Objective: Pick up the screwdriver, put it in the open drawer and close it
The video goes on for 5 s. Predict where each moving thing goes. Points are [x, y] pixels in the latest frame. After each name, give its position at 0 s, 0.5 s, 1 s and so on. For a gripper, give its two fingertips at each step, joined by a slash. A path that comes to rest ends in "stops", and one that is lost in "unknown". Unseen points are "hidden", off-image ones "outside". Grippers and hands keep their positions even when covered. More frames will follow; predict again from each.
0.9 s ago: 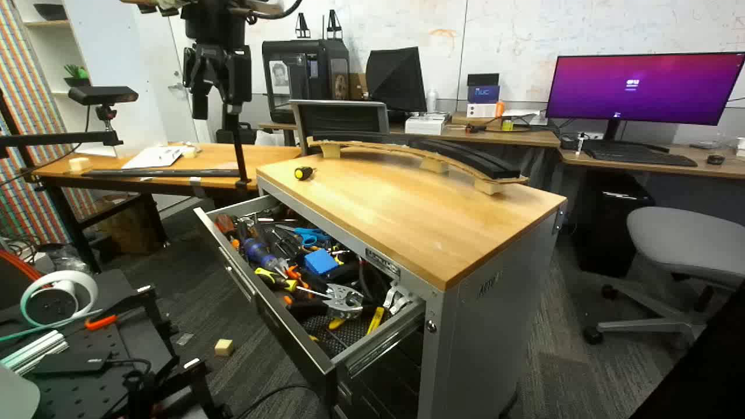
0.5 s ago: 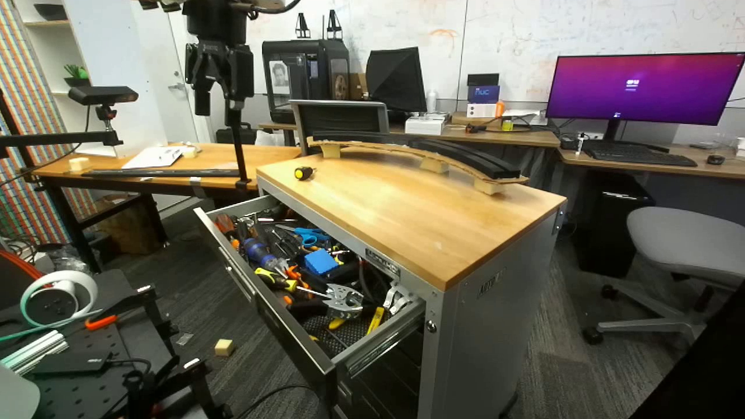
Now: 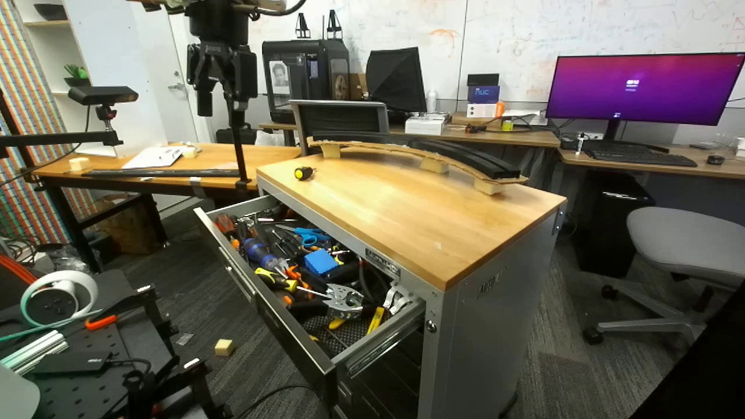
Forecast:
black and yellow stubby screwdriver: [305, 173] [305, 173] [304, 174] [303, 174] [299, 176] [271, 184] [272, 230] [274, 230] [274, 230] [278, 229] [286, 226]
metal tool drawer: [310, 282] [310, 282] [310, 282] [310, 282] [310, 282] [310, 282] [310, 282] [310, 282] [310, 282] [314, 280] [326, 274]
gripper: [238, 127]/[208, 118] [290, 136]/[252, 129] [310, 160]/[277, 155] [317, 175]/[293, 174] [306, 178]/[295, 178] [277, 185]/[264, 184] [278, 189]/[250, 186] [261, 232]/[227, 220] [205, 267]/[191, 249] [229, 276]/[227, 272] [257, 264]/[256, 263]

